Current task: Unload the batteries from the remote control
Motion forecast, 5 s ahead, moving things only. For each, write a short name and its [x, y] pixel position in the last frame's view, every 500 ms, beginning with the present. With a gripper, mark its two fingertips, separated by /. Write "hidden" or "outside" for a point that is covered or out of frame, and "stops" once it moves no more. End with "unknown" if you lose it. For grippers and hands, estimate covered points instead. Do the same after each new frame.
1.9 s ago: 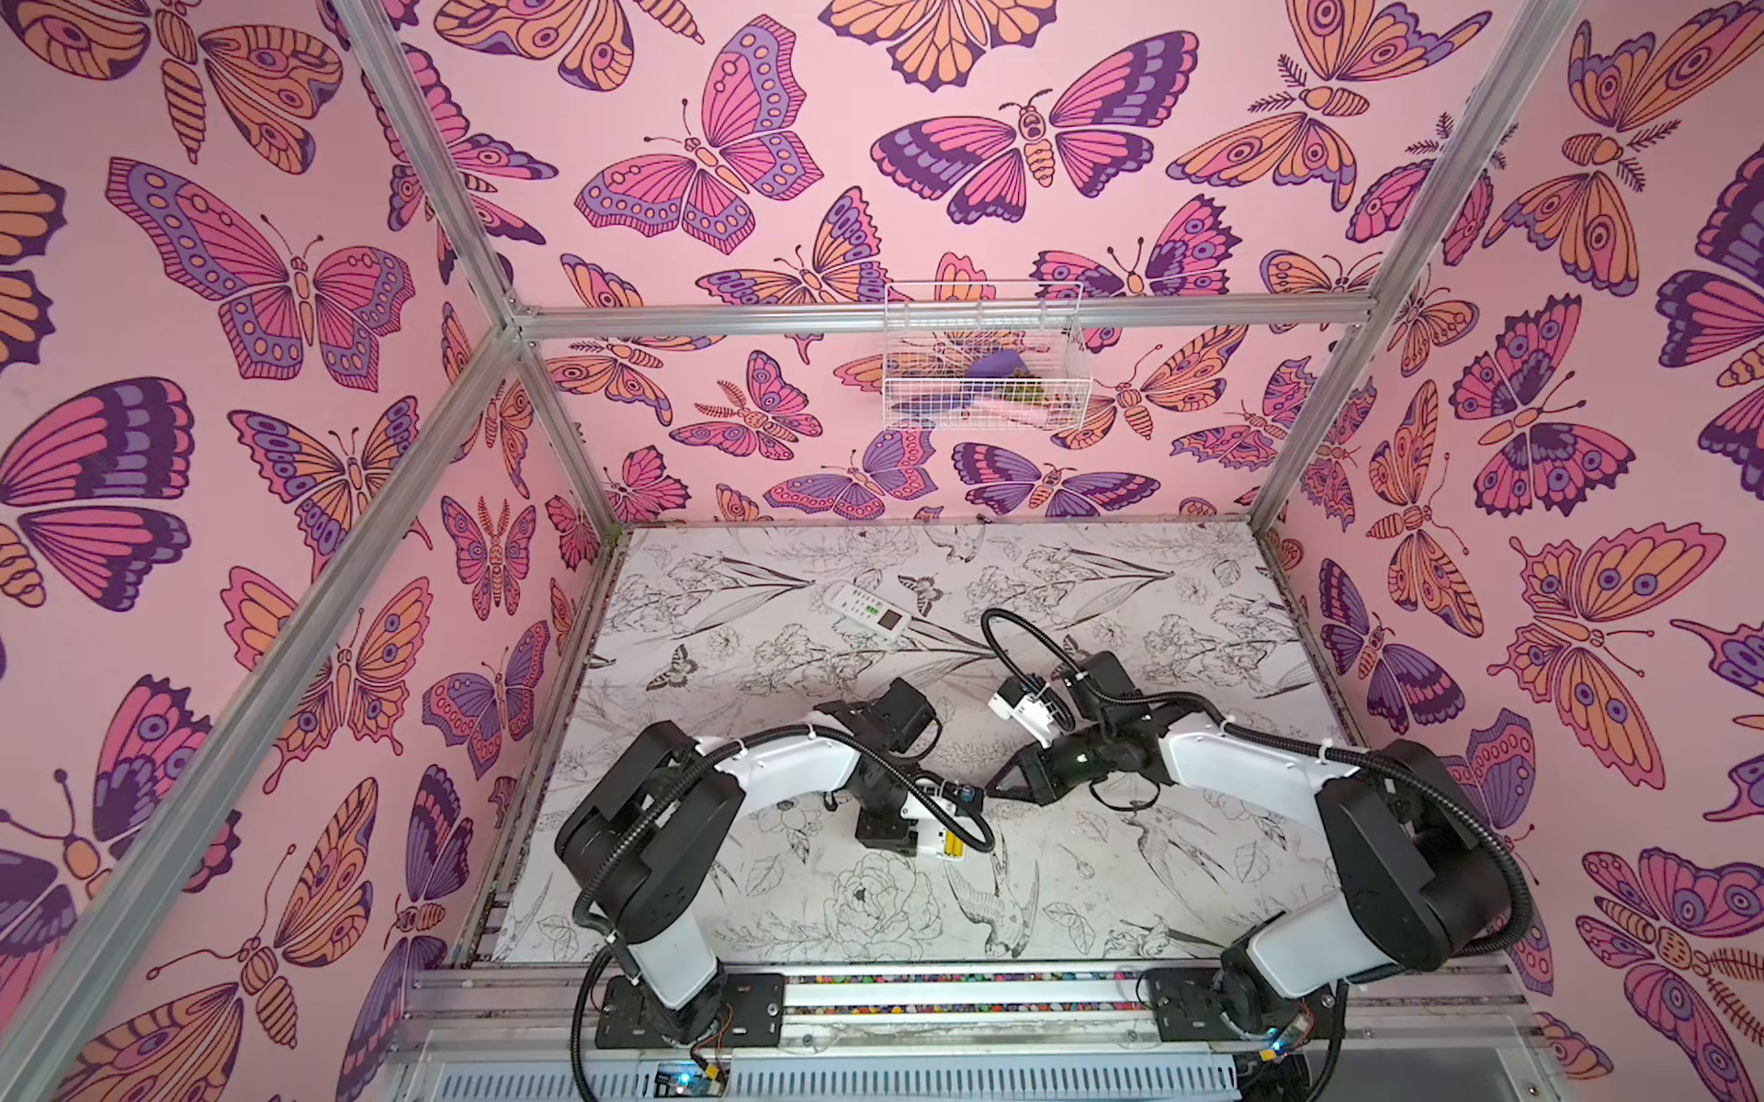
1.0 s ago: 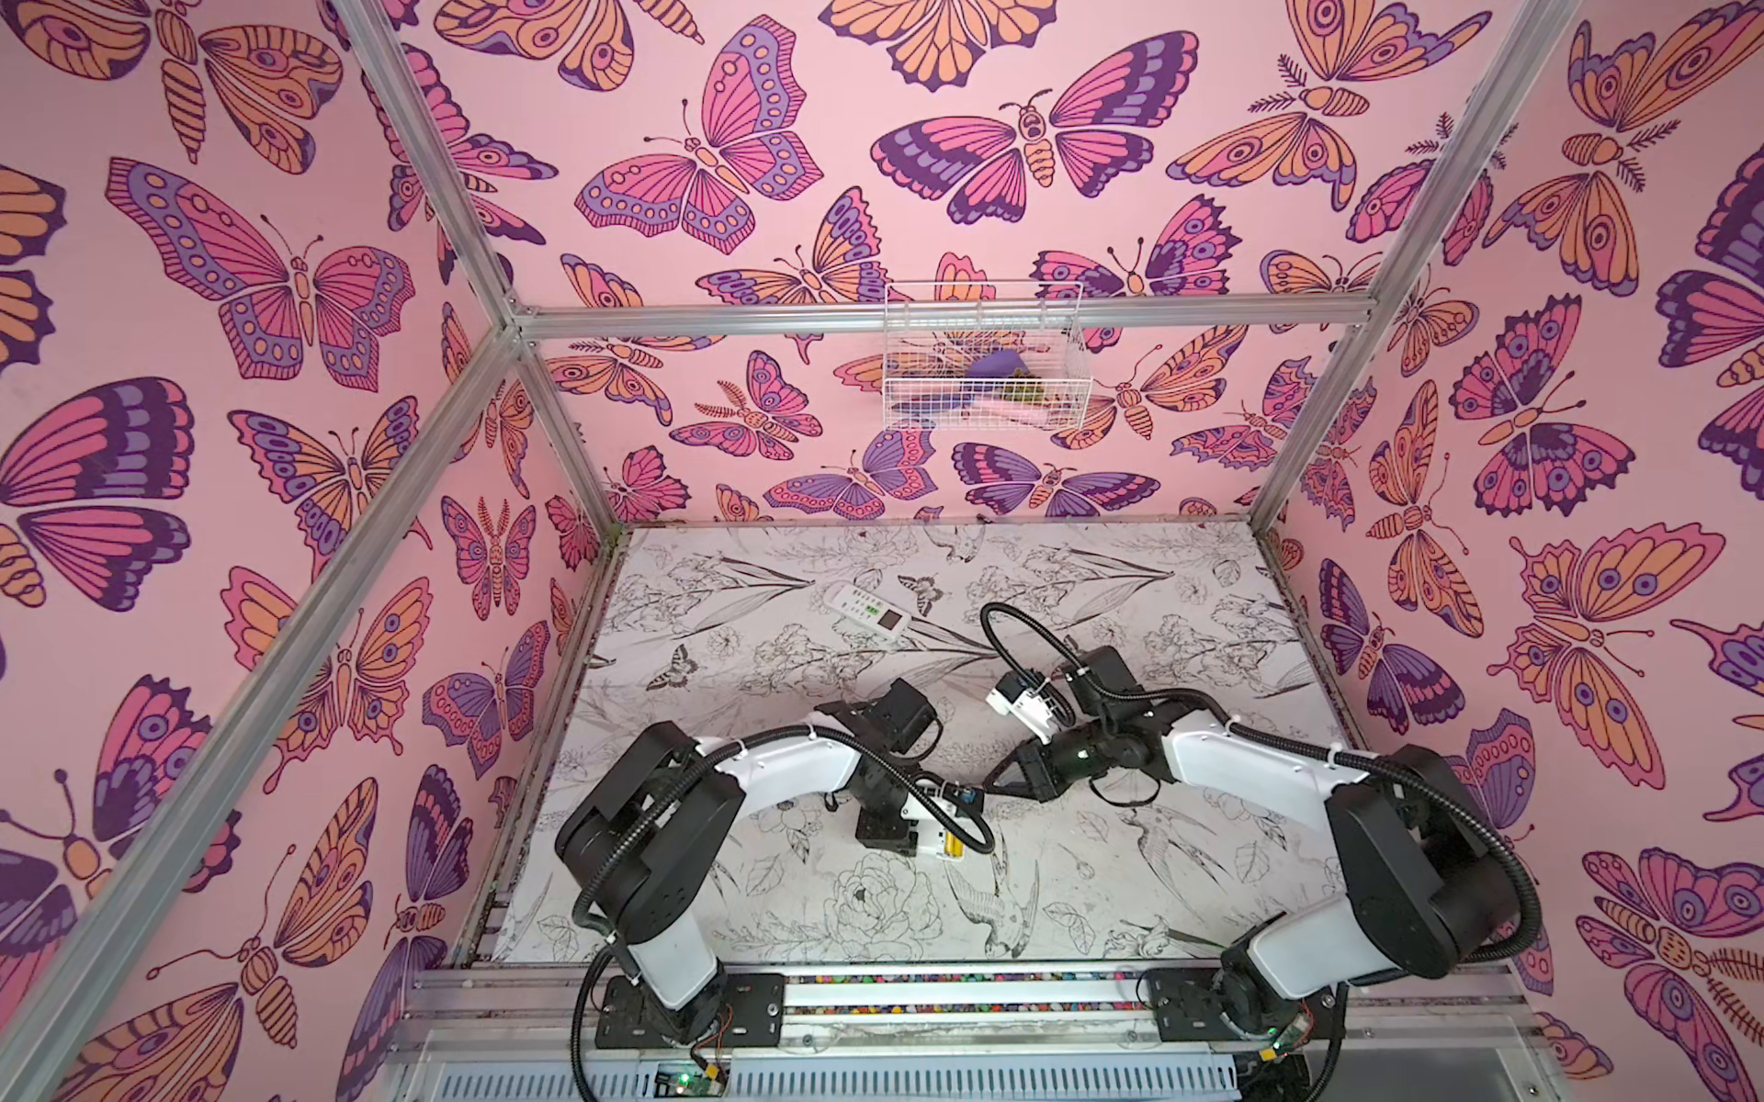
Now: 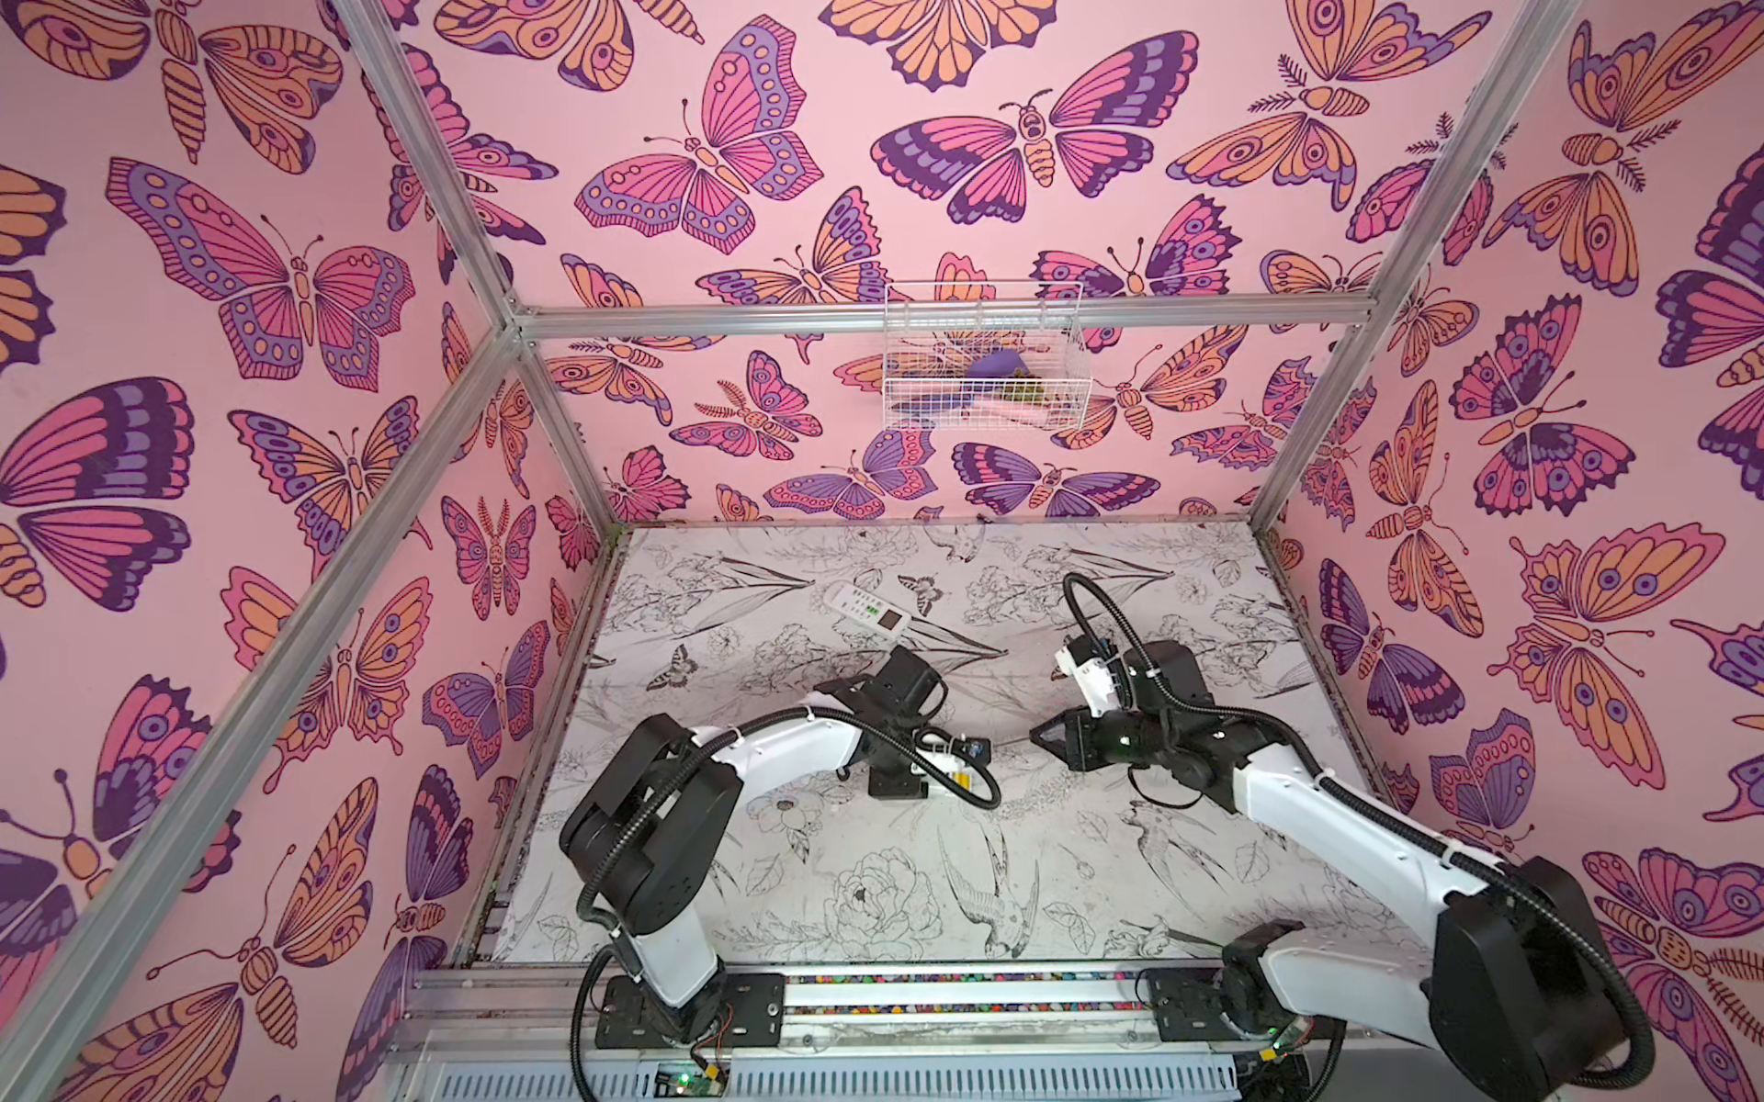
white remote control: [929, 774] [937, 708] [943, 678] [945, 667] [945, 669] [952, 676] [954, 678] [954, 666] [949, 628] [925, 685] [885, 766]
yellow battery: [967, 780] hidden [981, 672] [984, 661] [984, 667] [990, 673] [992, 676] [989, 686] [976, 720] stops
yellow battery: [962, 780] hidden [976, 672] [978, 661] [978, 667] [985, 673] [987, 676] [987, 665] [982, 624] [956, 672] hidden
thin clear-handled screwdriver: [1023, 738] [1025, 744] [1017, 736] [1011, 727] [1006, 725] [1003, 722] [1003, 722] [1003, 722] [1003, 721] [1001, 720] [984, 747]
left gripper: [907, 796]/[910, 758] [923, 736]/[926, 694] [937, 703]/[937, 664] [945, 689]/[945, 650] [945, 689]/[943, 653] [954, 698]/[952, 656] [954, 700]/[954, 656] [953, 690]/[952, 644] [943, 652]/[937, 613] [917, 716]/[898, 687] [901, 782]/[871, 758]
right gripper: [1031, 730]/[1034, 741] [1034, 738]/[1036, 749] [1023, 730]/[1025, 741] [1014, 722]/[1017, 733] [1011, 719]/[1014, 730] [1009, 716]/[1011, 727] [1009, 716]/[1011, 727] [1009, 716]/[1011, 727] [1009, 716]/[1011, 727] [1009, 714]/[1011, 725] [992, 741]/[995, 749]

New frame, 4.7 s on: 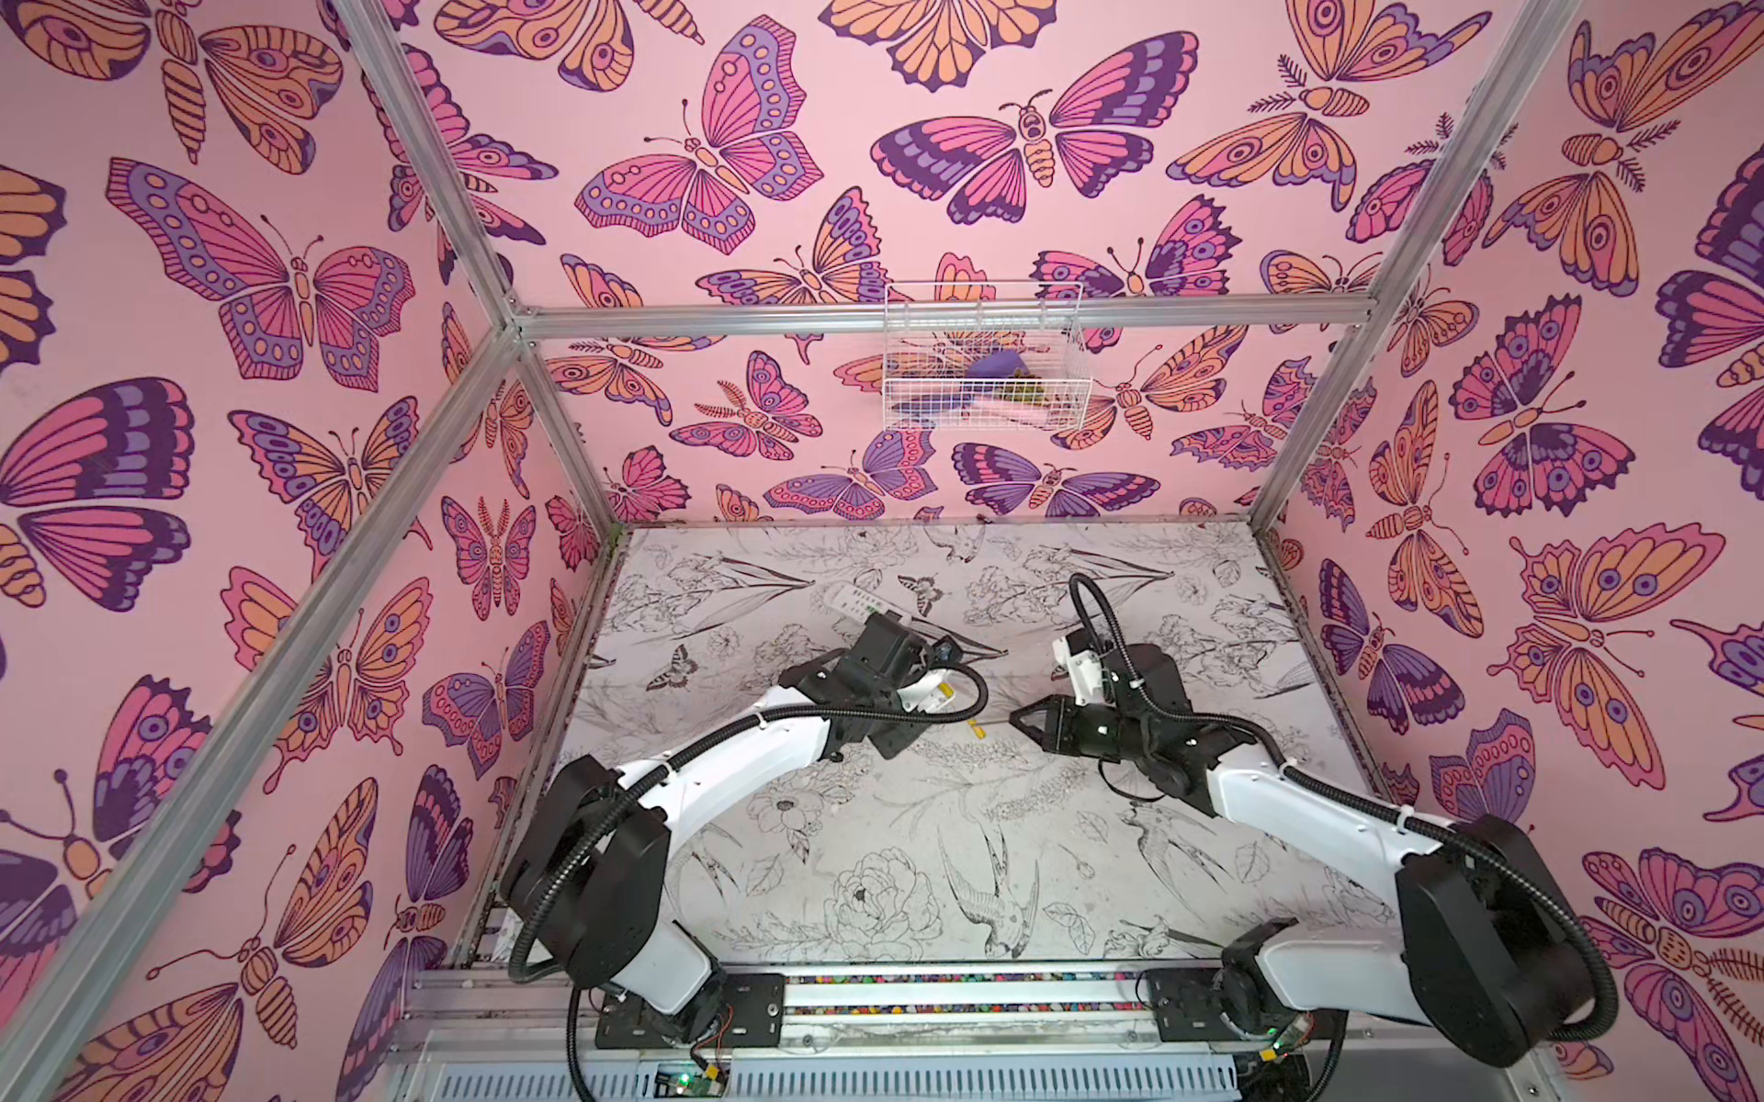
white remote control: [915, 708] [889, 769] [896, 776] [896, 780] [897, 777] [899, 776] [900, 779] [899, 782] [899, 785] [902, 786] [939, 787]
yellow battery: [945, 692] hidden [925, 747] [923, 749] [917, 743] [892, 744] [868, 773] [860, 791] [860, 791] [857, 791] hidden
thin clear-handled screwdriver: [1001, 719] [986, 755] [987, 770] [979, 773] [960, 758] [931, 739] [908, 743] [918, 750] [945, 752] [975, 744] [1005, 744]
left gripper: [907, 741]/[882, 716] [903, 786]/[873, 761] [907, 792]/[877, 767] [909, 796]/[878, 769] [884, 768]/[880, 737] [833, 739]/[856, 705] [820, 768]/[827, 739] [831, 800]/[825, 772] [844, 815]/[836, 783] [855, 814]/[847, 781] [894, 809]/[889, 776]
right gripper: [1009, 714]/[1011, 725] [996, 749]/[998, 757] [998, 762]/[1001, 770] [989, 765]/[992, 773] [968, 750]/[971, 760] [939, 731]/[942, 741] [915, 733]/[919, 741] [924, 740]/[929, 748] [953, 743]/[956, 751] [985, 736]/[987, 746] [1015, 737]/[1018, 747]

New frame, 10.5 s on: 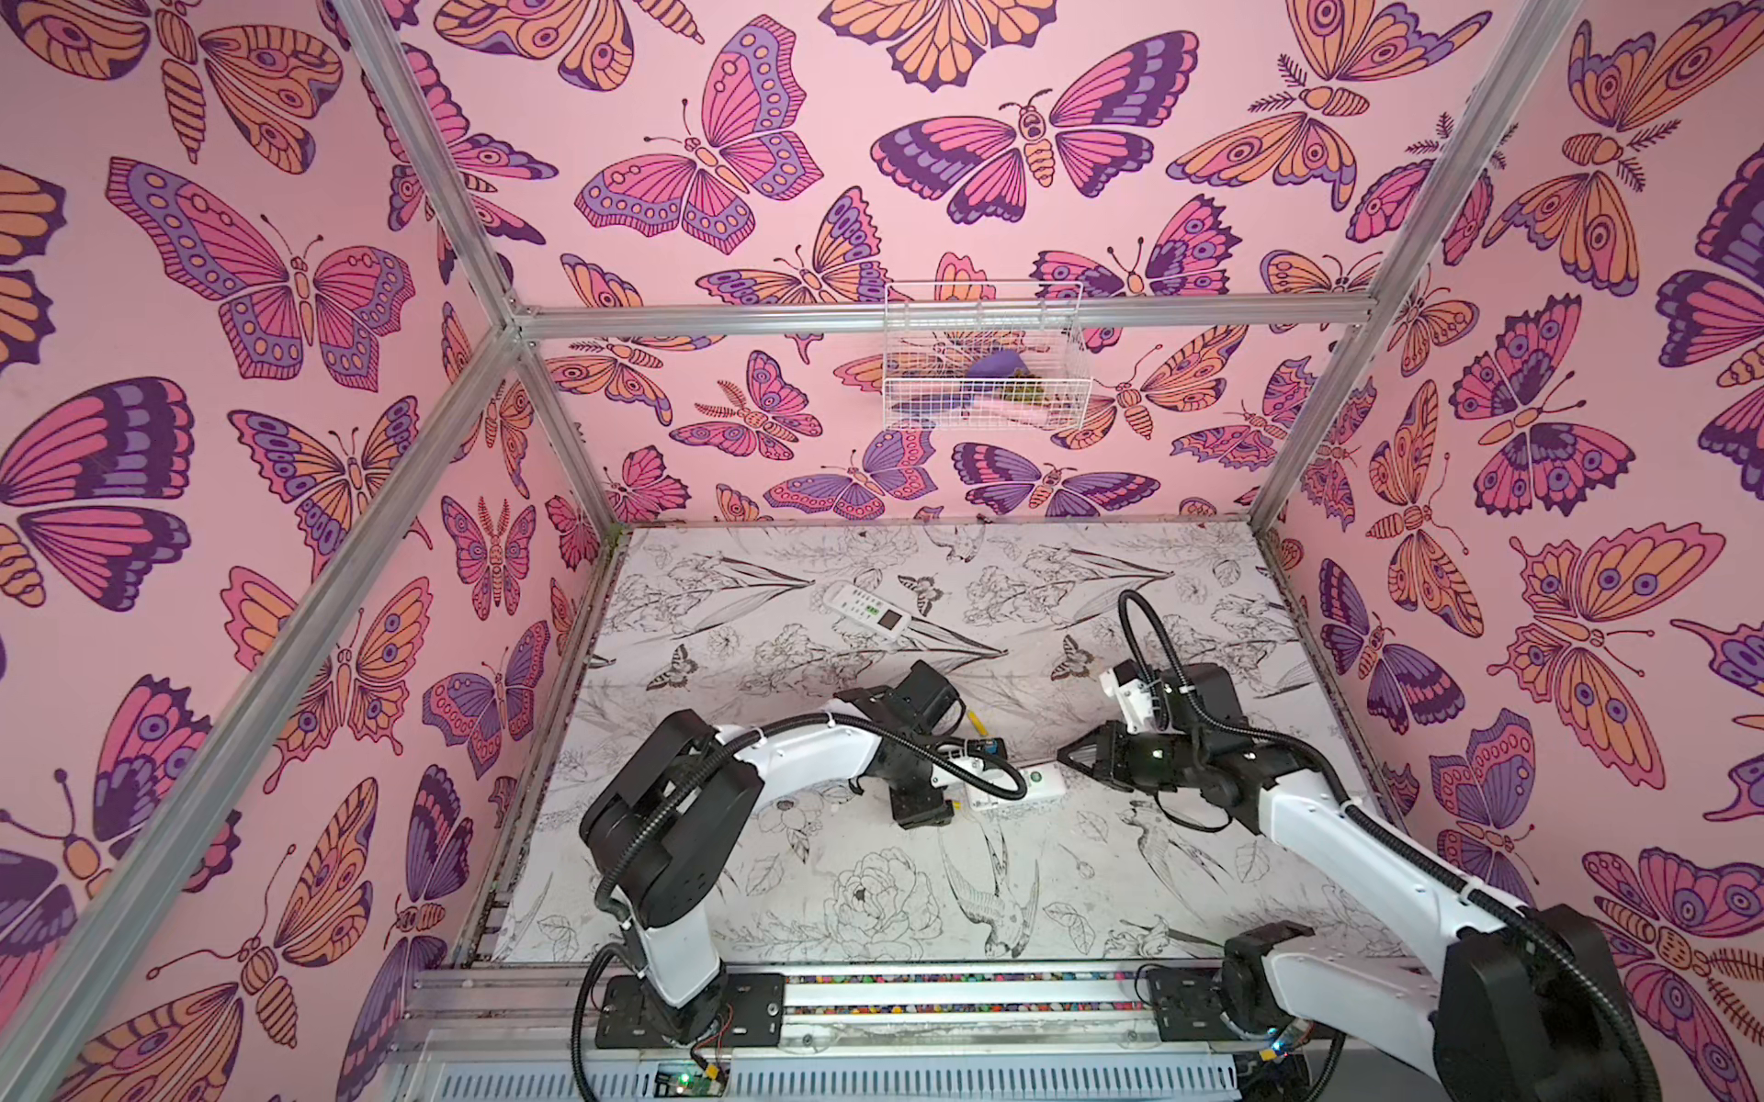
white remote control: [1014, 785] [1014, 785] [1014, 785] [1014, 785] [1014, 785] [1015, 785] [1018, 781] [1023, 762] stops
thin clear-handled screwdriver: [1047, 760] [1050, 760] [1061, 758] [1063, 765] [1064, 771] [1068, 768] [1076, 762] [1093, 742] [1101, 719] [1105, 696] [1088, 678]
left gripper: [940, 821]/[932, 788] [943, 810]/[934, 780] [948, 793]/[943, 763] [956, 772]/[950, 742] [960, 760]/[955, 729] [955, 784]/[953, 751] [970, 802]/[969, 769] [999, 796]/[999, 764] [989, 765]/[1006, 739] [970, 739]/[1000, 716] [913, 730]/[944, 700]
right gripper: [1056, 752]/[1061, 760] [1058, 752]/[1064, 760] [1072, 749]/[1075, 758] [1074, 757]/[1076, 767] [1076, 763]/[1078, 773] [1078, 760]/[1081, 768] [1085, 755]/[1088, 763] [1104, 739]/[1107, 748] [1111, 716]/[1114, 726] [1112, 693]/[1115, 704] [1093, 673]/[1097, 684]

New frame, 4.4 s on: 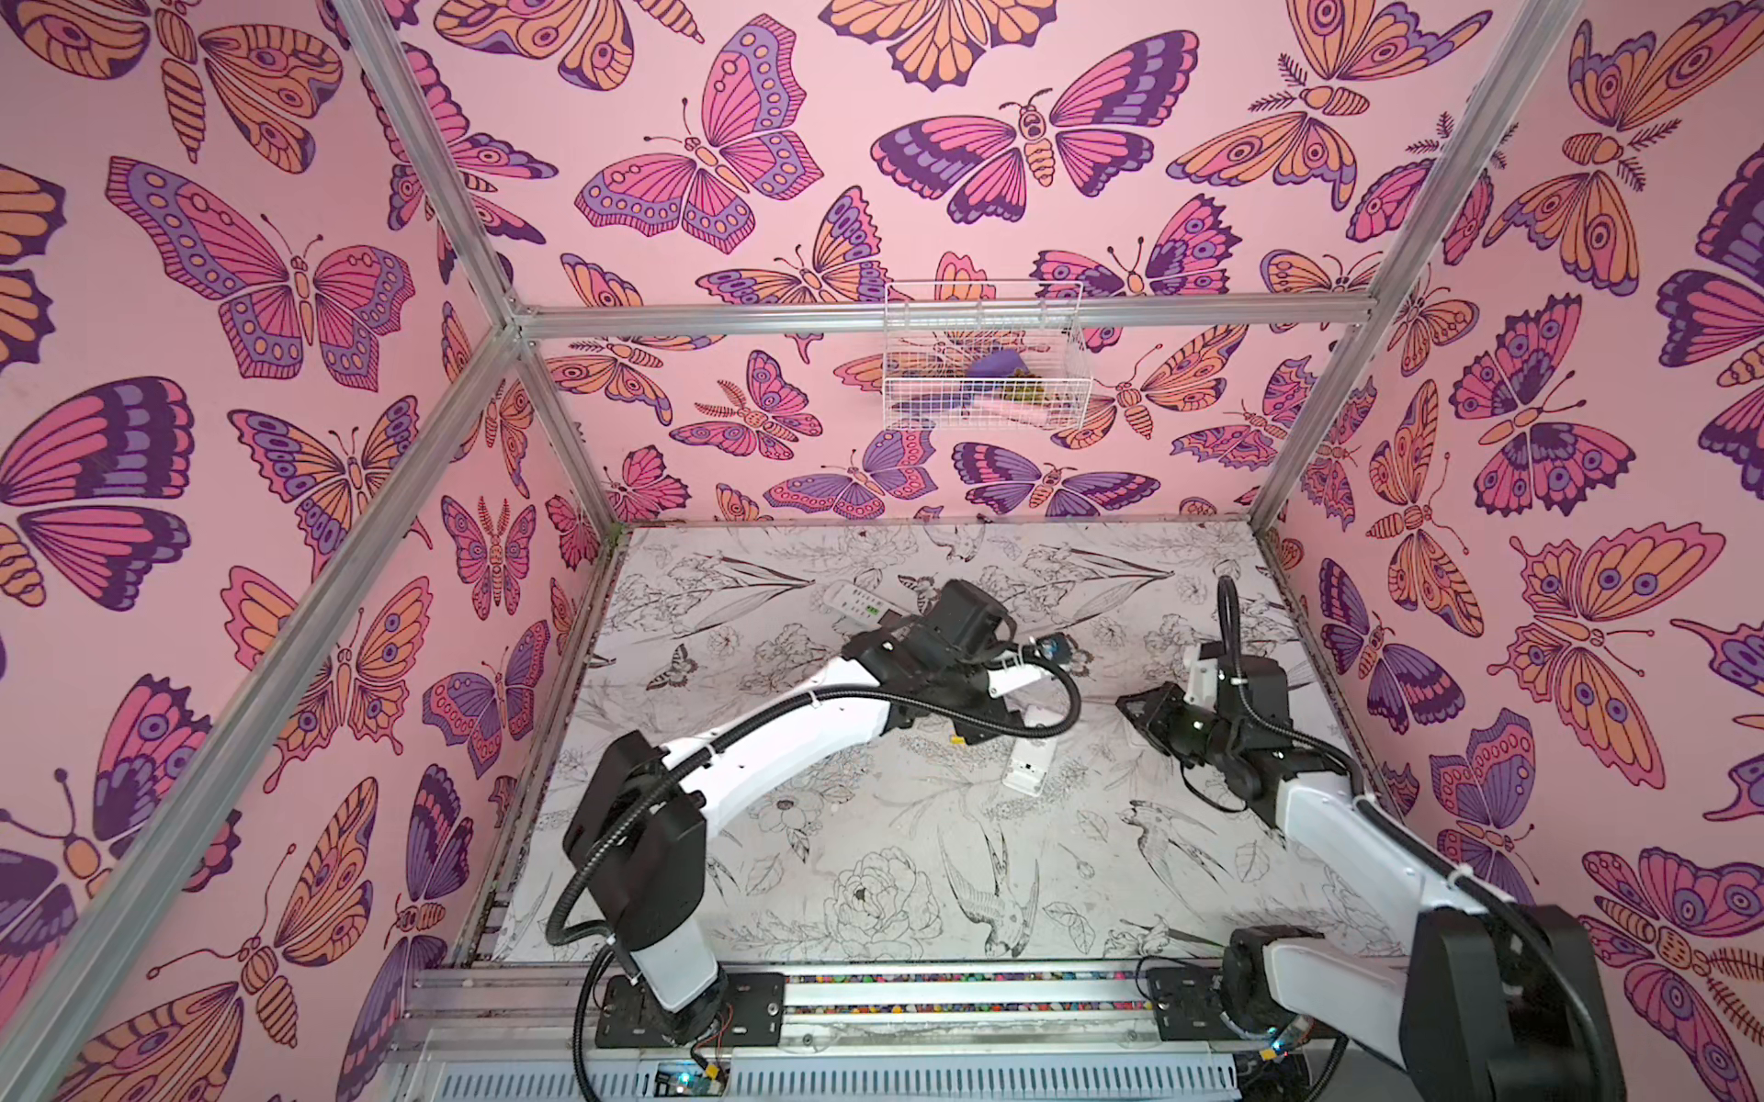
thin clear-handled screwdriver: [1108, 700] [1091, 682] [1074, 664] [1064, 653] hidden hidden hidden hidden hidden hidden hidden
left gripper: [981, 741]/[1011, 719] [924, 732]/[955, 703] [867, 722]/[899, 687] [832, 715]/[866, 676] [831, 711]/[867, 673] [830, 707]/[868, 669] [833, 709]/[872, 672] [838, 705]/[880, 674] [841, 664]/[885, 650] [857, 636]/[899, 631] [852, 650]/[893, 650]
right gripper: [1116, 697]/[1119, 708] [1097, 677]/[1101, 688] [1078, 657]/[1083, 668] [1065, 644]/[1070, 659] [1060, 643]/[1066, 666] [1056, 642]/[1061, 673] [1049, 640]/[1055, 677] [1050, 639]/[1055, 677] [1080, 647]/[1083, 683] [1097, 711]/[1111, 749] [1094, 730]/[1116, 769]

